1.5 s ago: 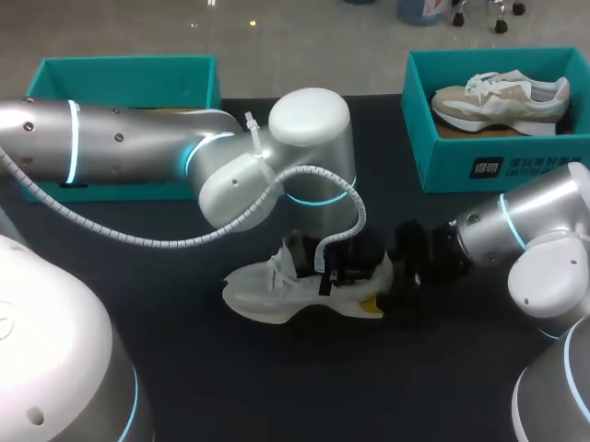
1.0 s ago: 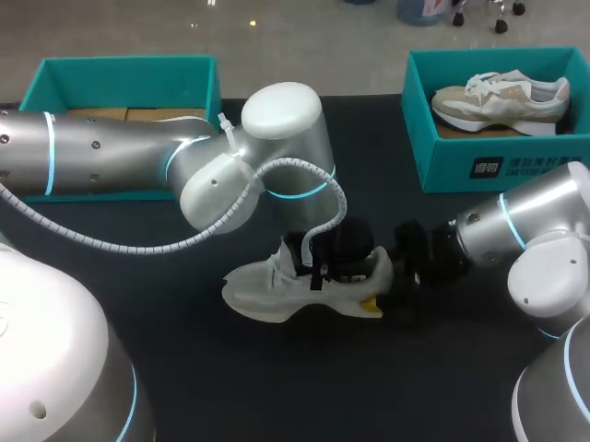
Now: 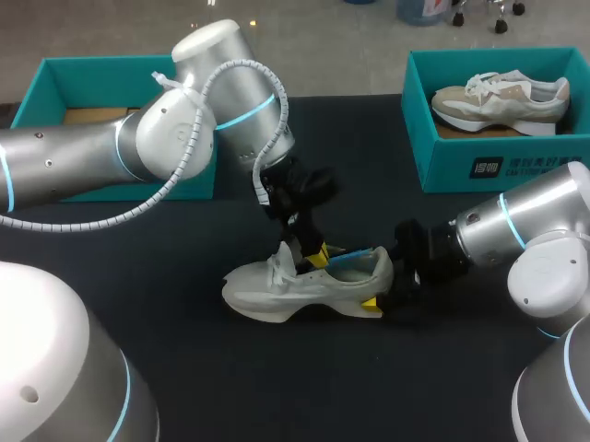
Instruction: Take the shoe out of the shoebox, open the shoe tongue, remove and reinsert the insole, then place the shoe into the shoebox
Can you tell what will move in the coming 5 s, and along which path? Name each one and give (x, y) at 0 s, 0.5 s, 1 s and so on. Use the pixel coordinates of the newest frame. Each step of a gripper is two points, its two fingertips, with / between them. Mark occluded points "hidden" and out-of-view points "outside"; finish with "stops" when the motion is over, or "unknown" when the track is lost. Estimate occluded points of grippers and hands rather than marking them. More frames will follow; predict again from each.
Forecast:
blue and black insole: (318, 270) (320, 268) (323, 266) (323, 266) (324, 266) (325, 265) (330, 262) (335, 253) (347, 236) (354, 220) (355, 220)
left gripper: (328, 265)/(331, 258) (336, 265)/(342, 250) (343, 264)/(352, 242) (339, 276)/(347, 244) (342, 278)/(350, 248) (345, 275)/(352, 252) (348, 263)/(349, 259) (351, 246)/(352, 243) (360, 225)/(360, 221) (359, 213)/(360, 208) (360, 213)/(360, 208)

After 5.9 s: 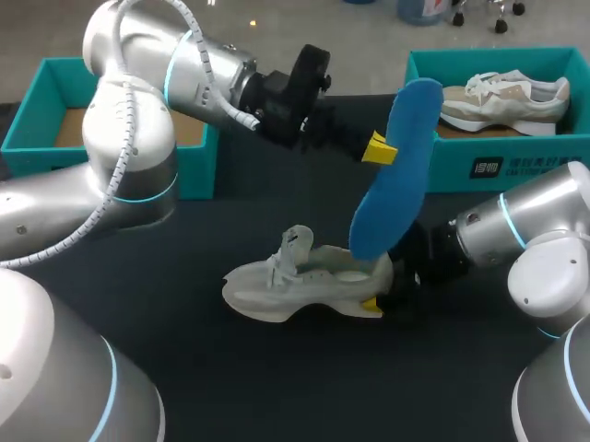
blue and black insole: (396, 175) (379, 131) (378, 122) (376, 120) (374, 118) (360, 110) stops
left gripper: (396, 156)/(395, 154) (373, 106)/(372, 107) (370, 98)/(369, 100) (365, 93)/(364, 96) (360, 88)/(359, 92) (346, 79)/(344, 84) stops
right gripper: (360, 305)/(361, 271) (360, 305)/(361, 271) (360, 305)/(361, 271) (360, 305)/(361, 271) (360, 305)/(361, 271) (360, 305)/(361, 271) (360, 305)/(361, 271) (360, 307)/(361, 266) (364, 306)/(363, 256) (368, 300)/(366, 251) (372, 297)/(368, 249)

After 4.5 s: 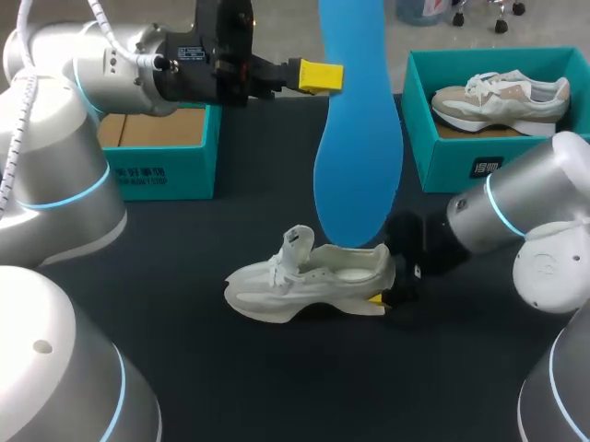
right gripper: (368, 300)/(366, 251) (372, 297)/(368, 249) (375, 295)/(370, 247) (374, 291)/(371, 243) (370, 287)/(368, 239) (371, 286)/(369, 239) (368, 281)/(367, 234) (359, 268)/(358, 225) (348, 271)/(347, 229) (343, 262)/(343, 242) (341, 258)/(342, 249)

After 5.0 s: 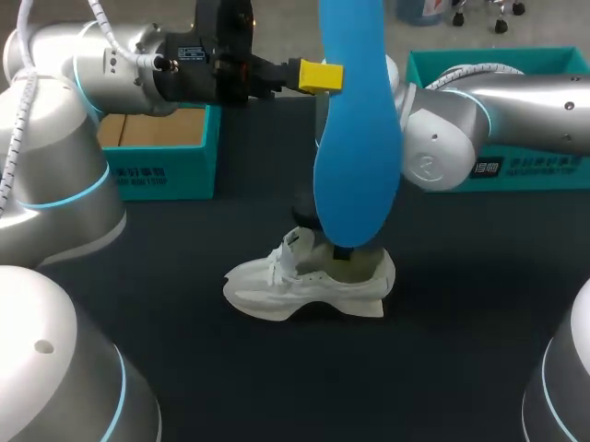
white sneaker: (310, 280) (303, 261) (310, 251) (325, 249) (322, 250) (324, 258) stops
right gripper: (341, 258)/(342, 249) (336, 258)/(342, 251) (338, 263)/(345, 258) (344, 270)/(351, 268) (342, 271)/(350, 269) (324, 263)/(354, 268) (355, 207)/(379, 231) (371, 198)/(386, 230) (396, 143)/(409, 180) (417, 113)/(418, 154) (417, 95)/(420, 142)

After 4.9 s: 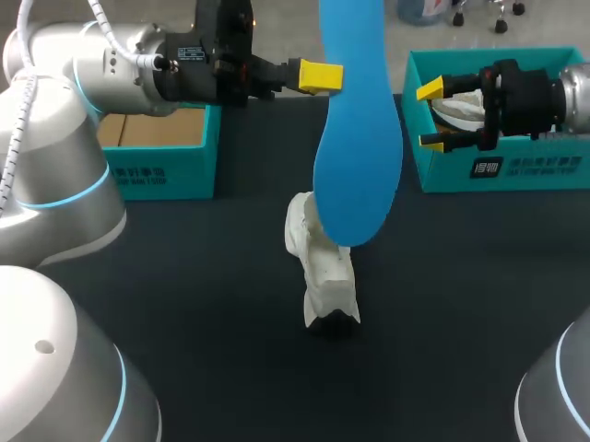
blue and black insole: (357, 109) (335, 105) (321, 102) (321, 109) (326, 126) (330, 137) (340, 146) (354, 145) (369, 141) (376, 140) (379, 141)
left gripper: (343, 77)/(341, 82) (321, 89)/(320, 89) (308, 98)/(307, 95) (310, 111)/(310, 106) (316, 128)/(317, 122) (319, 144)/(321, 139) (329, 159)/(331, 155) (345, 161)/(348, 156) (363, 158)/(366, 153) (366, 162)/(372, 151) (361, 166)/(374, 144)
right gripper: (417, 95)/(419, 142) (417, 95)/(420, 142) (418, 96)/(420, 142) (418, 96)/(420, 142) (418, 96)/(420, 142) (418, 96)/(420, 142) (413, 97)/(416, 143) (401, 102)/(404, 144) (386, 110)/(389, 144) (384, 117)/(386, 136) (384, 124)/(385, 131)

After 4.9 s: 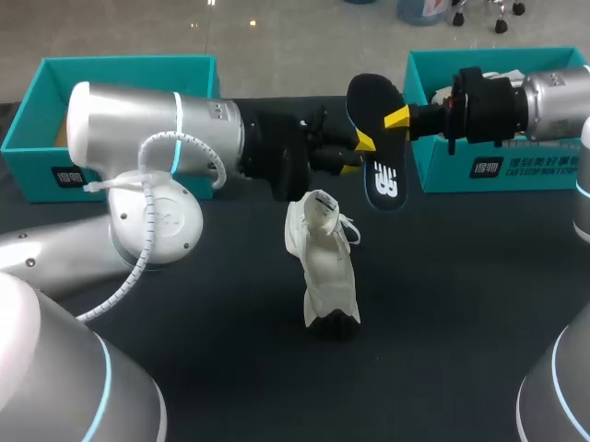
blue and black insole: (380, 139) (377, 149) (377, 155) (376, 159) (373, 164) (372, 167) (373, 166) (373, 165) (373, 165) (371, 167) (372, 159)
left gripper: (366, 167)/(375, 149) (340, 161)/(370, 125) (324, 153)/(372, 116) (324, 142)/(381, 114) (326, 131)/(388, 114) (328, 122)/(391, 117) (330, 126)/(393, 118) (331, 130)/(394, 119) (316, 145)/(376, 124) (301, 154)/(356, 127) (307, 158)/(351, 121)
right gripper: (384, 122)/(385, 129) (381, 132)/(382, 138) (380, 138)/(381, 144) (379, 143)/(380, 148) (378, 147)/(378, 152) (377, 151)/(378, 155) (377, 150)/(378, 155) (377, 148)/(378, 154) (376, 149)/(377, 154) (374, 149)/(375, 155) (376, 143)/(377, 149)

